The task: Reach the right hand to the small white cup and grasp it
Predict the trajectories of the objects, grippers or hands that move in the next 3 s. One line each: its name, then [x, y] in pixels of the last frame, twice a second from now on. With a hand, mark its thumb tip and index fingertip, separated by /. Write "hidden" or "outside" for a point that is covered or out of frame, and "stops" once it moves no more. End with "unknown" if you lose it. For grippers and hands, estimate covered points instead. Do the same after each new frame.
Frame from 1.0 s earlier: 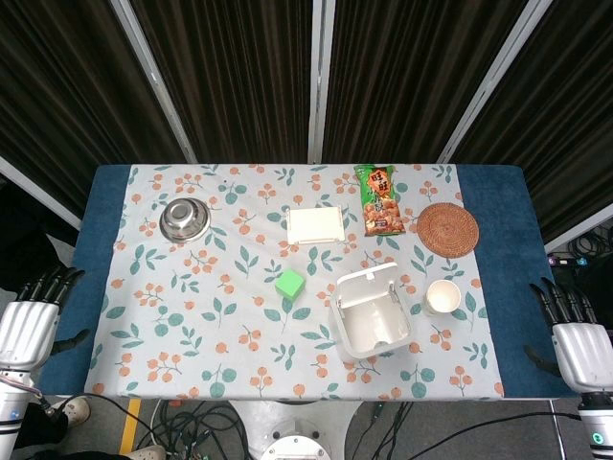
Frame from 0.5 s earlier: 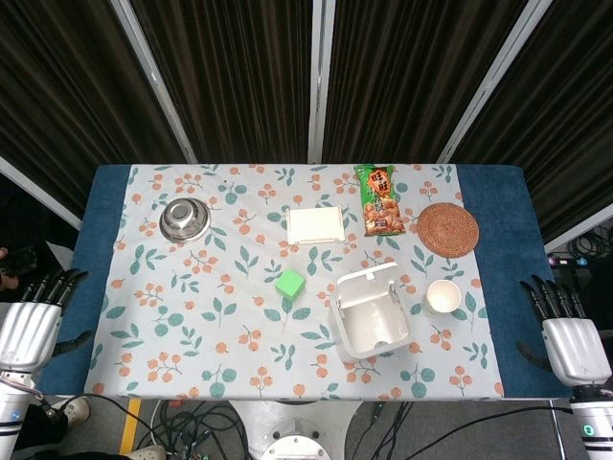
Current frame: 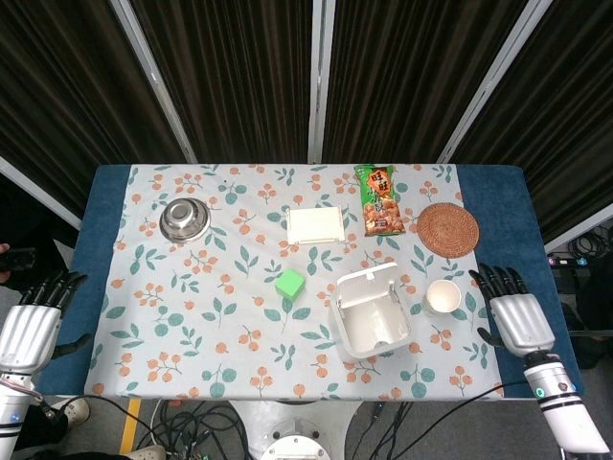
small white cup: [442, 297] [442, 297] [442, 297] [442, 297] [449, 294] [427, 306] [381, 313]
right robot hand: [478, 329]/[469, 271] [441, 323]/[426, 269] [434, 323]/[419, 274] [435, 314]/[421, 278] [443, 306]/[434, 281] [420, 320]/[405, 293] [402, 343]/[378, 291]

